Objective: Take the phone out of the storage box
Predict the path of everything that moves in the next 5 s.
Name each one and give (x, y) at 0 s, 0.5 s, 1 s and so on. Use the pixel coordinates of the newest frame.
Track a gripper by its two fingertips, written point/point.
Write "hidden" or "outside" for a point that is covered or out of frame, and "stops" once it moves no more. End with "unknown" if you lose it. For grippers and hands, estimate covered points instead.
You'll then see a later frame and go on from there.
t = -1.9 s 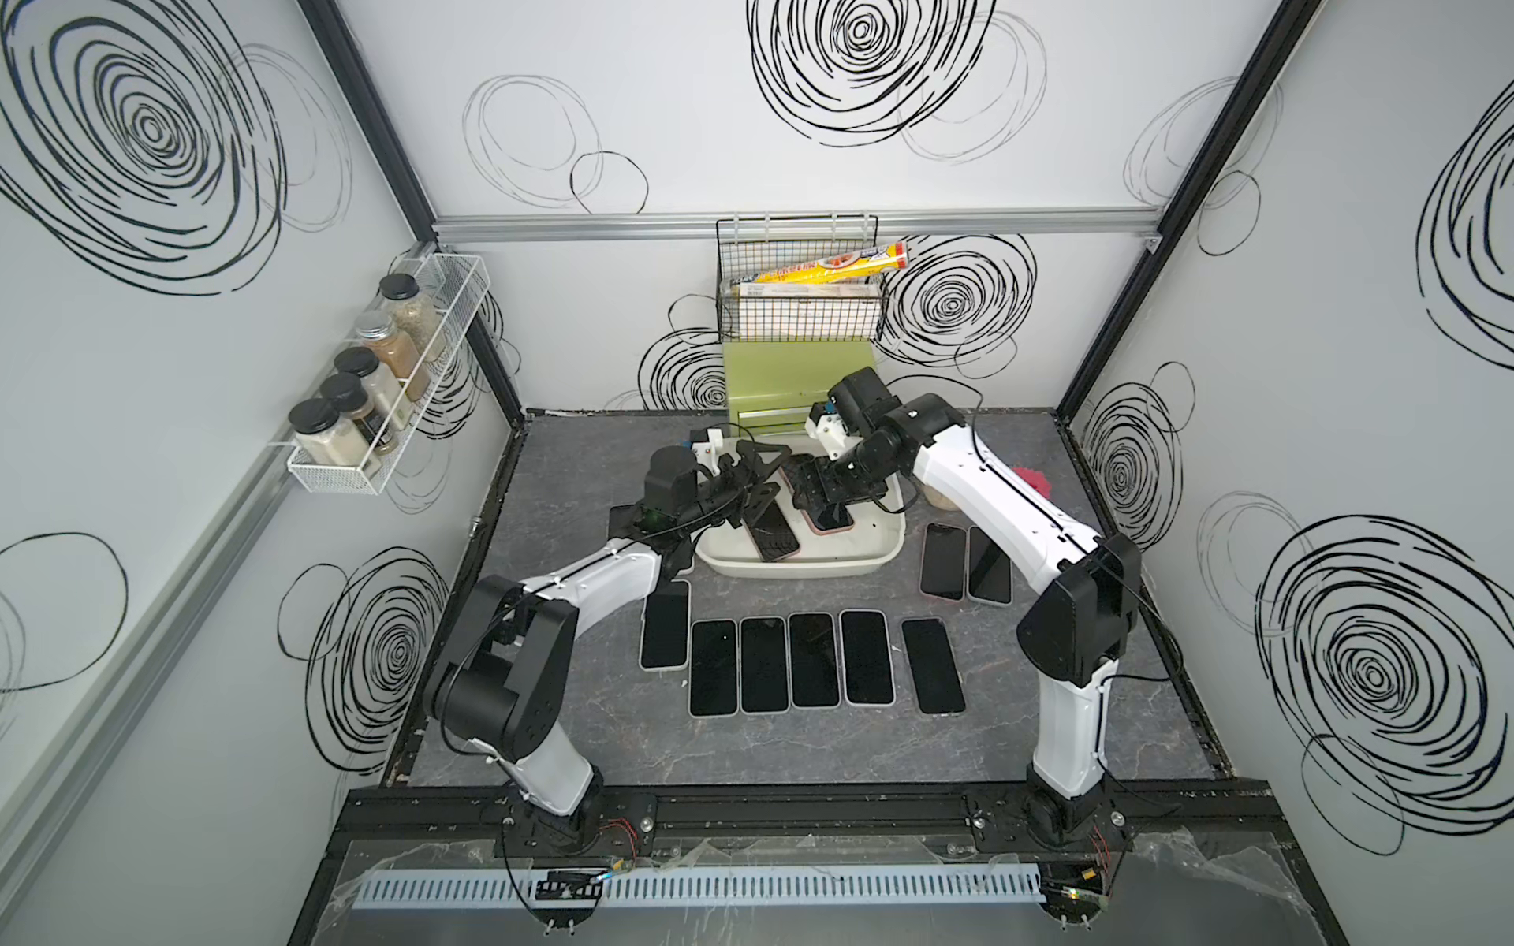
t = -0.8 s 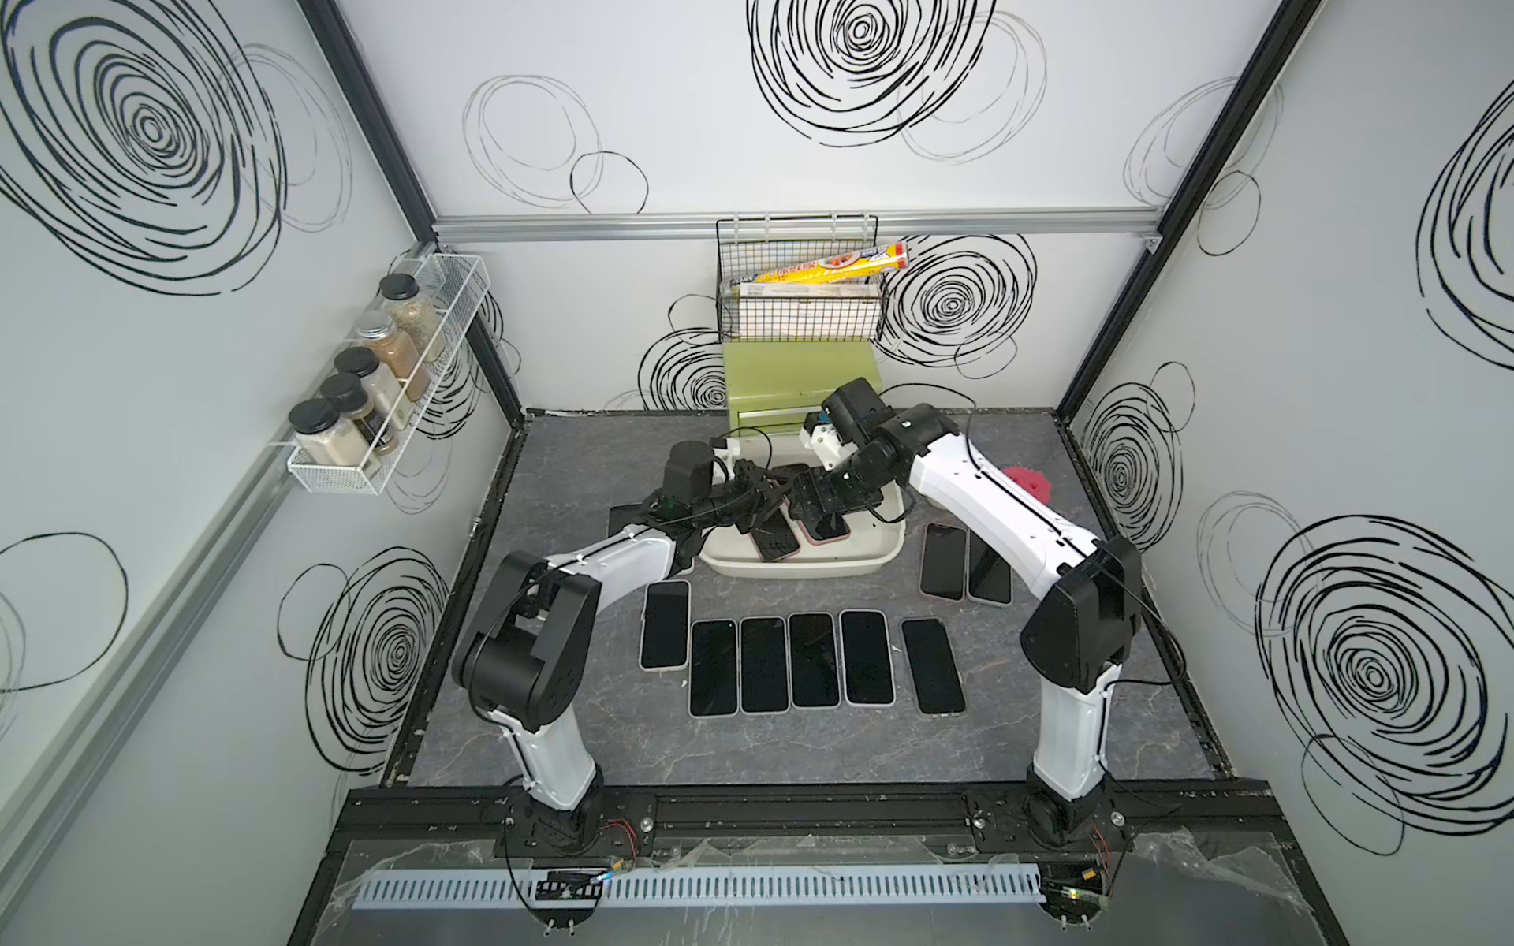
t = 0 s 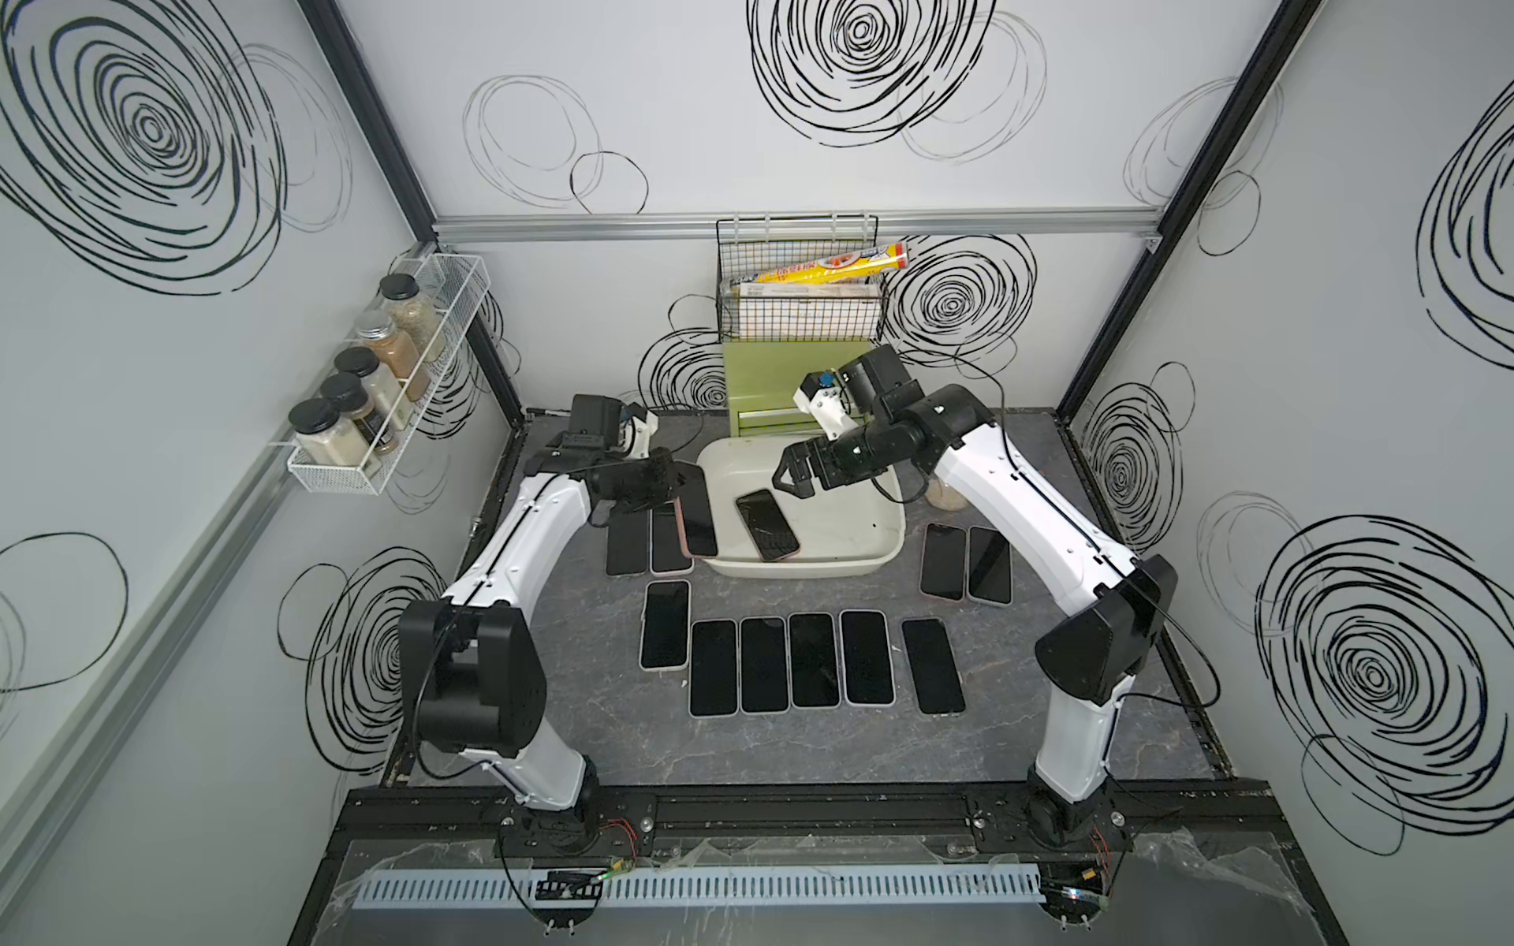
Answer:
black phone with pink case: (696, 508) (638, 576) (616, 623) stops
robot's left gripper: (688, 487)/(694, 484) (602, 570)/(611, 568) (617, 602)/(625, 600) (616, 604)/(623, 600) (611, 595)/(630, 585) (598, 585)/(618, 571) (561, 583)/(583, 564) (614, 525)/(663, 496) (624, 520)/(673, 491) (624, 529)/(673, 501) (625, 534)/(674, 506)
robot's right gripper: (774, 483)/(823, 470) (773, 520)/(817, 504) (770, 530)/(811, 513) (771, 531)/(812, 513) (773, 544)/(813, 528) (771, 548)/(812, 534) (774, 545)/(817, 530) (747, 504)/(793, 485) (734, 524)/(778, 500) (740, 532)/(783, 506) (749, 532)/(794, 508)

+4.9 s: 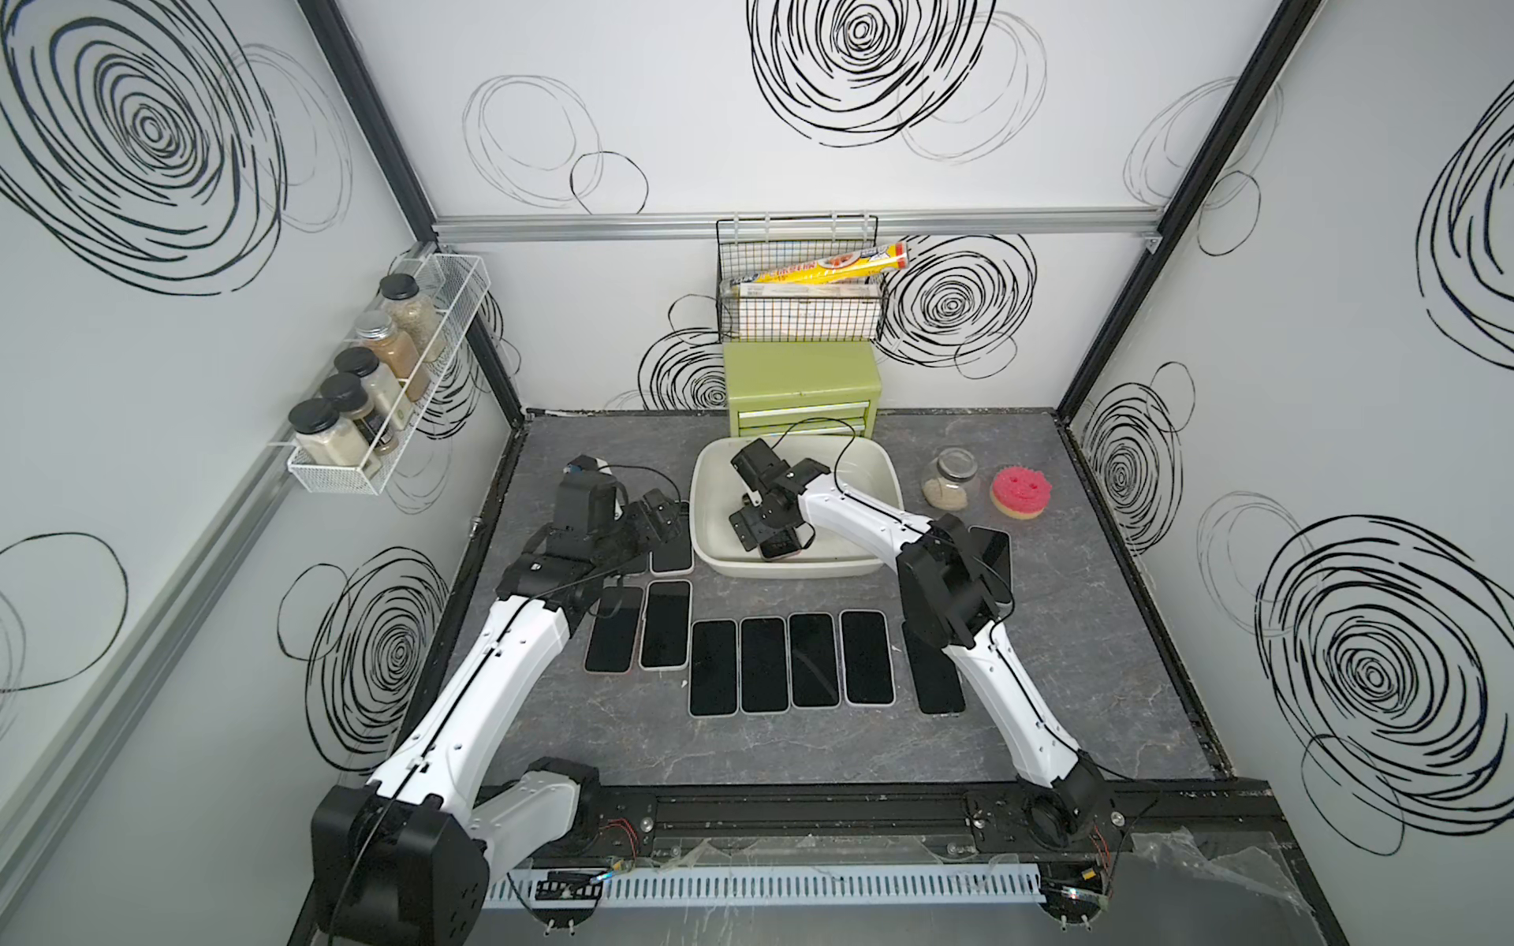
robot's left gripper: (625, 534)/(674, 506) (626, 534)/(675, 506) (631, 537)/(680, 509) (646, 539)/(693, 512) (712, 548)/(747, 520) (740, 542)/(777, 515) (682, 488)/(722, 458) (677, 512)/(721, 485) (674, 529)/(719, 504) (673, 541)/(718, 517) (673, 542)/(718, 517)
robot's right gripper: (748, 532)/(793, 508) (751, 539)/(797, 519) (759, 528)/(796, 514) (766, 521)/(803, 512) (766, 472)/(802, 470) (766, 481)/(796, 480) (755, 522)/(797, 511) (755, 556)/(791, 523) (747, 564)/(779, 530) (745, 555)/(772, 526) (745, 546)/(771, 524)

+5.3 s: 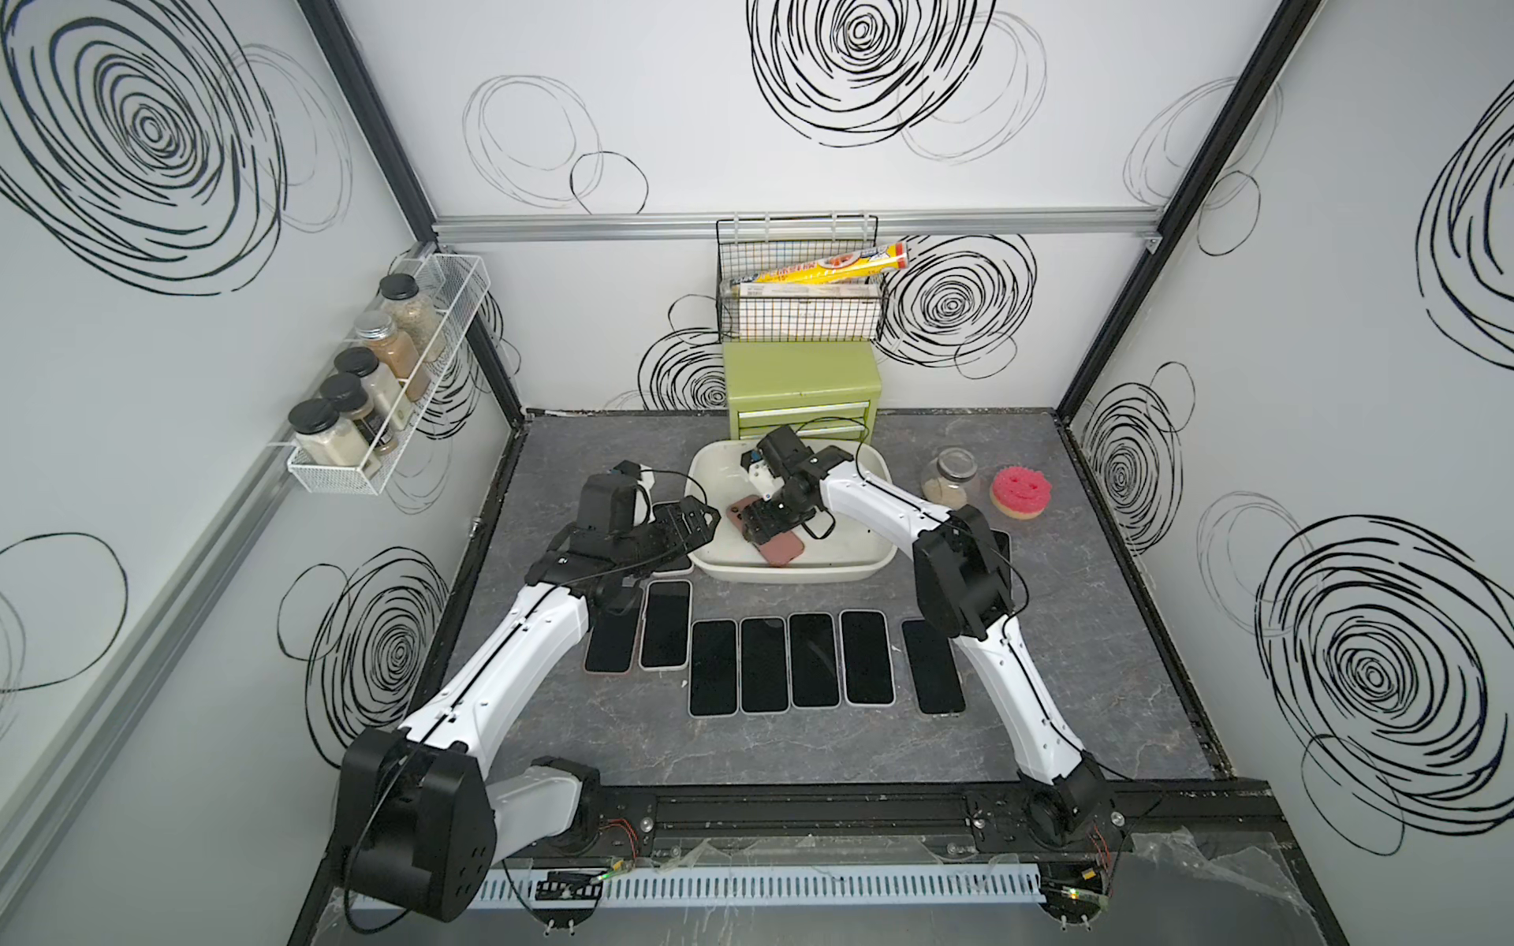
black phone with pink case: (766, 530) (774, 471) (782, 413) (782, 370) (769, 362) (769, 352) (767, 346) (772, 338) (737, 316) (691, 329) (643, 400)
robot's left gripper: (673, 541)/(718, 515) (700, 535)/(731, 507) (735, 491)/(737, 463) (764, 451)/(742, 426) (774, 425)/(747, 399) (772, 409)/(748, 389) (773, 382)/(757, 372) (769, 370)/(760, 365) (751, 352)/(743, 347) (615, 321)/(607, 318) (618, 414)/(618, 409)
robot's right gripper: (749, 533)/(779, 518) (777, 459)/(794, 471) (791, 393)/(775, 417) (793, 351)/(765, 375) (786, 348)/(756, 370) (786, 339)/(753, 361) (784, 331)/(748, 351) (792, 322)/(753, 341) (803, 319)/(749, 345) (794, 364)/(762, 407) (807, 399)/(780, 440)

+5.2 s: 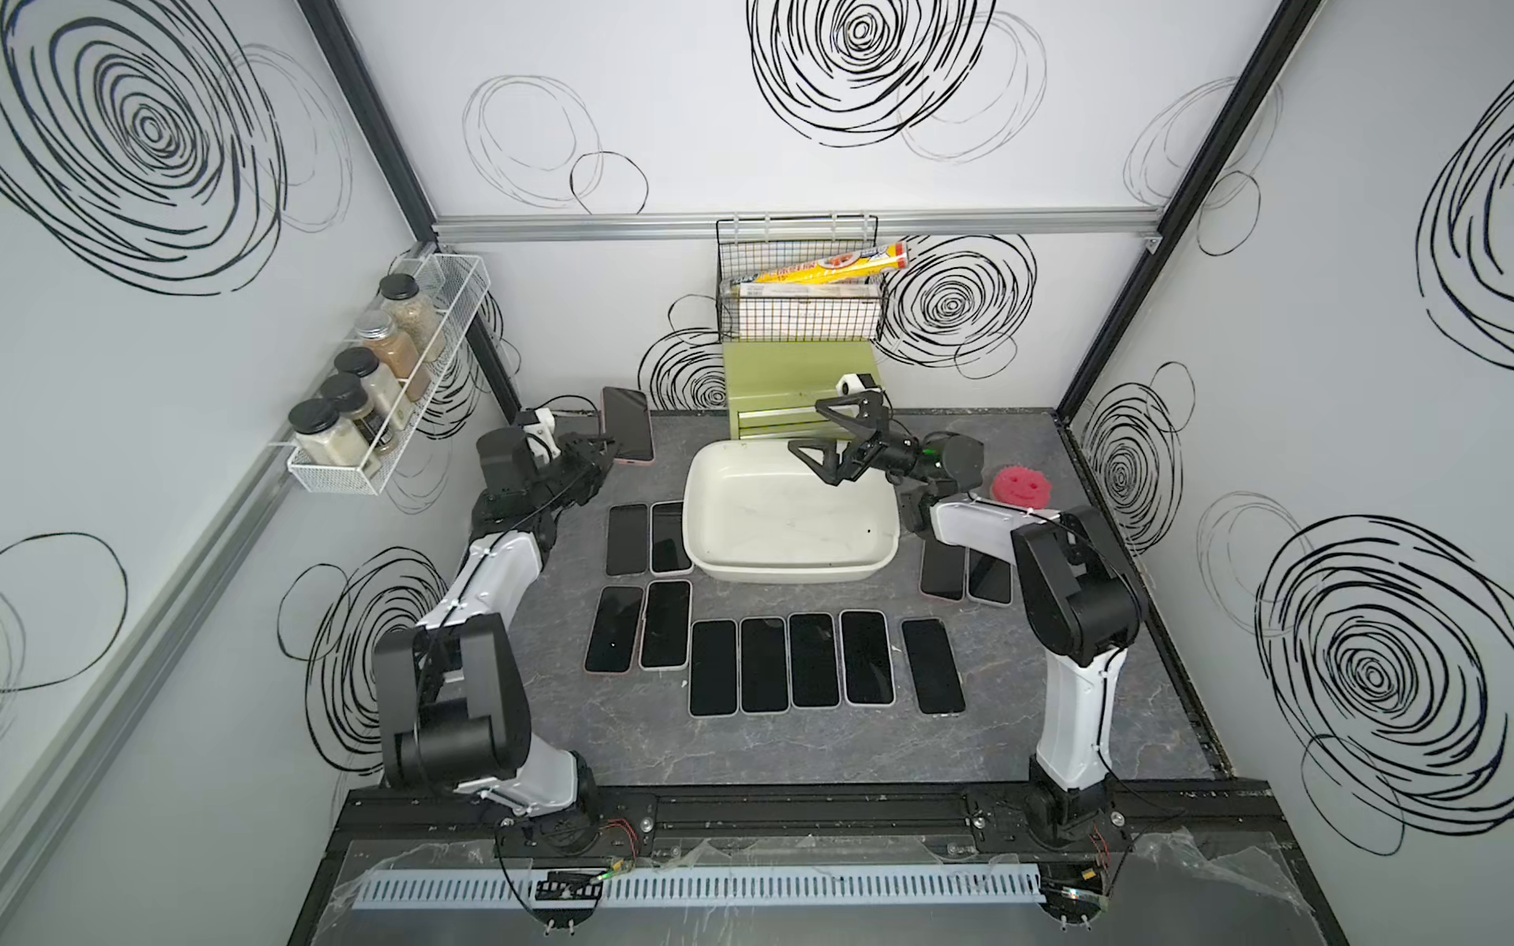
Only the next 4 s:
black phone with pink case: (627, 423) (658, 438) (667, 445) (677, 449) stops
robot's left gripper: (620, 442)/(621, 437) (649, 450)/(652, 445) (663, 457)/(667, 453) (671, 467)/(676, 461) (648, 474)/(670, 447) (604, 383)/(638, 356) (548, 506)/(600, 478) (566, 569)/(626, 555) (559, 546)/(618, 530)
robot's right gripper: (818, 403)/(790, 443) (822, 422)/(800, 465) (821, 432)/(801, 475) (821, 431)/(801, 474) (816, 433)/(801, 475) (813, 381)/(843, 396) (987, 469)/(1053, 480) (1003, 561)/(1066, 577) (992, 539)/(1054, 550)

